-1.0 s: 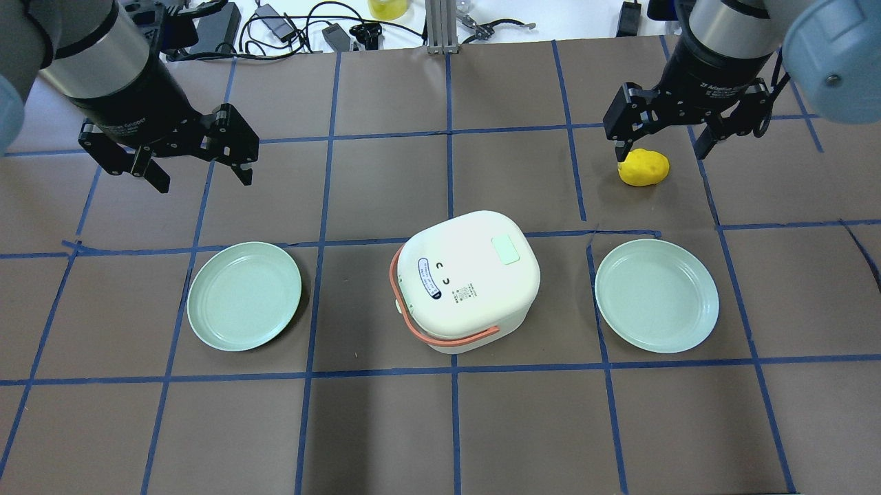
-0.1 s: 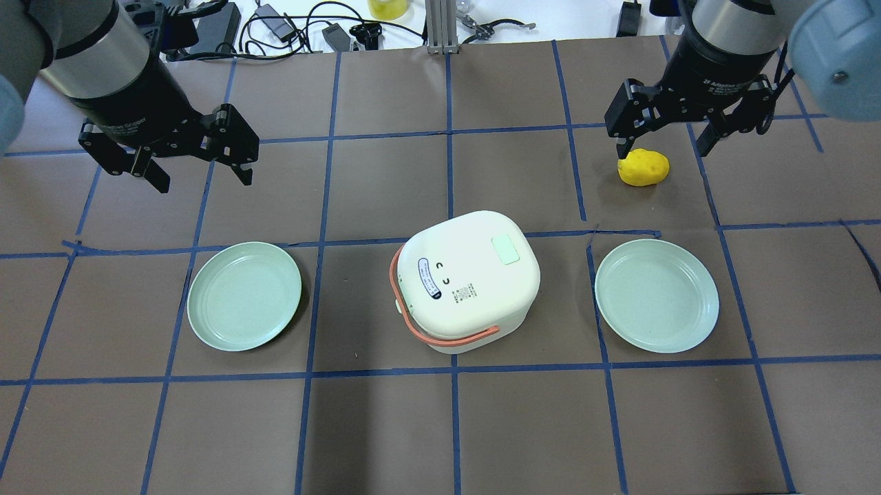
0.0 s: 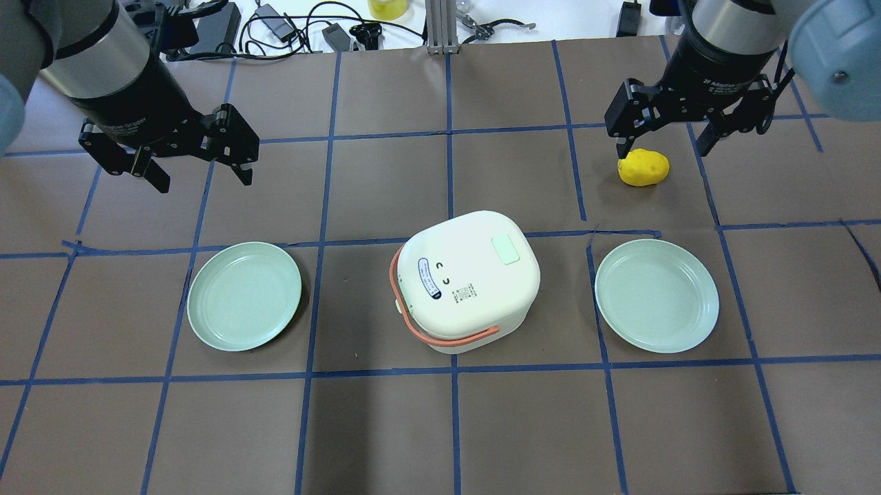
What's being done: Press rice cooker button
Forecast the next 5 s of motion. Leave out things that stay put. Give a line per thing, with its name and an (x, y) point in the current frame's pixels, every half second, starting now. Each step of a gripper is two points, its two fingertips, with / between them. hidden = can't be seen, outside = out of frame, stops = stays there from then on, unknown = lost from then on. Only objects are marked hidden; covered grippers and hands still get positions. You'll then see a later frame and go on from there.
robot's right gripper: (624, 151)/(697, 149) (622, 154)/(696, 153) (617, 157)/(689, 156) (576, 180)/(610, 176) (536, 200)/(550, 198) (519, 212)/(531, 211) (511, 223)/(520, 222) (508, 226)/(512, 226) (507, 236)/(509, 236) (508, 241)/(510, 240) (508, 245)/(510, 245)

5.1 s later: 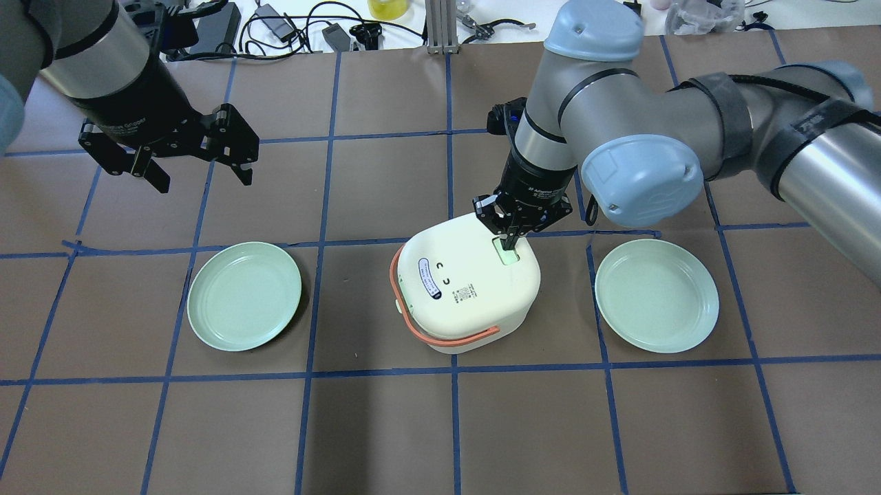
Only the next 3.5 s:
robot's right gripper: (507, 244)/(509, 243) (503, 219)/(510, 219) (492, 168)/(541, 174) (539, 142)/(615, 144) (618, 118)/(694, 118) (638, 117)/(714, 114) stops

